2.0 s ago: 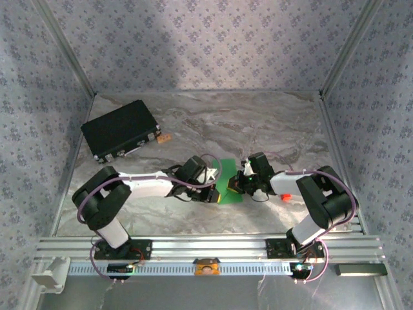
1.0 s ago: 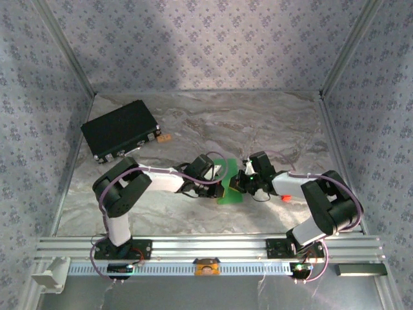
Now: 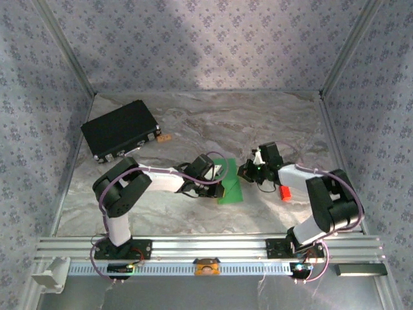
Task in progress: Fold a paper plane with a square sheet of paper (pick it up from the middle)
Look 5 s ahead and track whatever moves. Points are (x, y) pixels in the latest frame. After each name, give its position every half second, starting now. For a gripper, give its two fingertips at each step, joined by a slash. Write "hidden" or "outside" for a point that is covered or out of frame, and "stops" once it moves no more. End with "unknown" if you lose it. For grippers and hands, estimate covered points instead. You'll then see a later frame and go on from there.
robot's left gripper: (223, 195)/(223, 195) (223, 196)/(223, 196) (228, 189)/(228, 189) (230, 192)/(230, 192) (229, 193)/(229, 193) (226, 197)/(226, 197) (219, 204)/(220, 204) (221, 199)/(222, 199) stops
robot's right gripper: (237, 174)/(238, 174) (231, 182)/(232, 182) (232, 182)/(232, 182) (232, 182)/(232, 182) (232, 182)/(232, 182) (232, 182)/(232, 182) (232, 182)/(232, 182) (233, 182)/(233, 182) (229, 185)/(230, 185) (226, 191)/(226, 191) (241, 177)/(241, 177)

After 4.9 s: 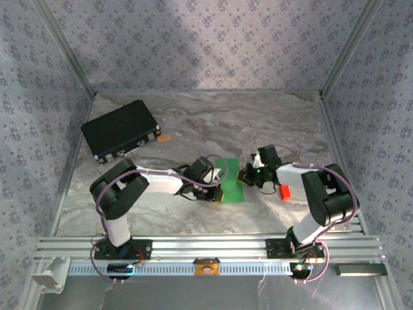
robot's left gripper: (222, 199)/(222, 199) (222, 198)/(222, 198) (226, 181)/(228, 181) (224, 187)/(224, 187) (225, 187)/(225, 187) (225, 187)/(225, 187) (225, 187)/(225, 187) (225, 187)/(225, 187) (225, 187)/(225, 187) (220, 181)/(225, 181) (213, 176)/(219, 177)
robot's right gripper: (238, 179)/(238, 179) (245, 174)/(245, 174) (247, 189)/(251, 192) (238, 193)/(243, 197) (234, 191)/(241, 195) (233, 177)/(239, 182) (236, 176)/(240, 180) stops

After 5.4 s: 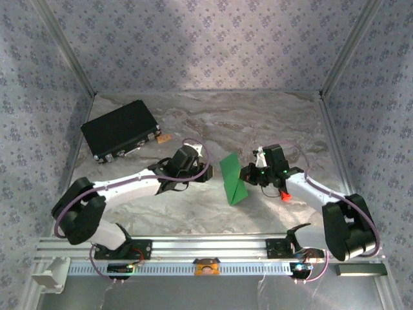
green folded paper: (233, 179) hidden hidden (223, 182) stops
robot's left gripper: (204, 171)/(211, 171) (184, 169)/(192, 168) (169, 169)/(179, 166) (153, 172)/(163, 168) (155, 176)/(165, 172) (189, 175)/(198, 173) (202, 180)/(210, 178) (208, 184)/(214, 182) (210, 185)/(214, 183) (212, 183)/(216, 182) (213, 182)/(215, 182)
robot's right gripper: (239, 176)/(239, 176) (244, 169)/(245, 169) (254, 170)/(254, 170) (221, 178)/(223, 178) (216, 179)/(223, 179) (232, 180)/(232, 180) (231, 184)/(232, 184) stops

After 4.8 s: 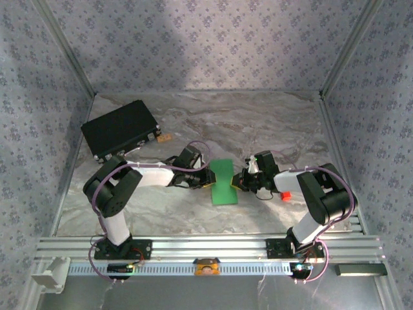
robot's left gripper: (212, 183)/(215, 181) (214, 182)/(214, 182) (210, 179)/(210, 179) (209, 180)/(209, 180) (209, 180)/(209, 180) (209, 180)/(209, 180) (209, 180)/(209, 180) (209, 180)/(209, 180) (209, 180)/(209, 180) (203, 181)/(208, 178) (198, 177)/(204, 174)
robot's right gripper: (231, 184)/(231, 184) (231, 183)/(233, 184) (224, 178)/(233, 177) (210, 204)/(217, 191) (209, 205)/(216, 191) (213, 200)/(217, 192) (213, 200)/(216, 194) (212, 199)/(216, 194) (213, 197)/(215, 194) (215, 197)/(215, 197) (217, 195)/(217, 194)

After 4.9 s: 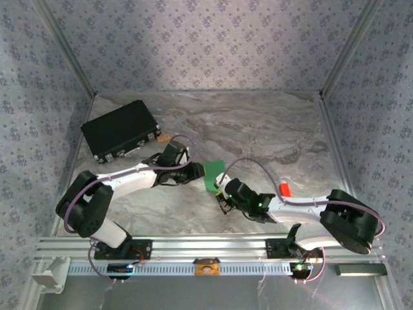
robot's left gripper: (198, 177)/(204, 174) (206, 168)/(209, 167) (214, 171)/(215, 170) (215, 175)/(215, 175) (215, 175)/(215, 175) (216, 175)/(216, 175) (216, 175)/(216, 175) (216, 175)/(216, 175) (216, 175)/(216, 175) (216, 175)/(216, 175) (213, 171)/(217, 170)
robot's right gripper: (218, 195)/(218, 194) (213, 196)/(214, 196) (215, 196)/(215, 196) (216, 196)/(216, 196) (221, 191)/(222, 191) stops

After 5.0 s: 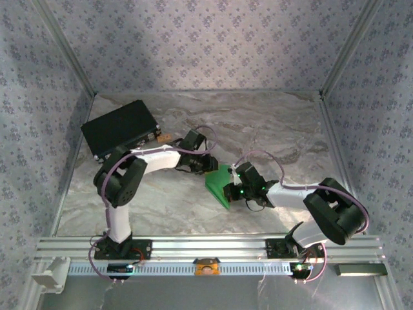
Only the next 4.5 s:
robot's left gripper: (213, 171)/(217, 169) (210, 177)/(211, 176) (214, 164)/(216, 163) (214, 170)/(216, 169) stops

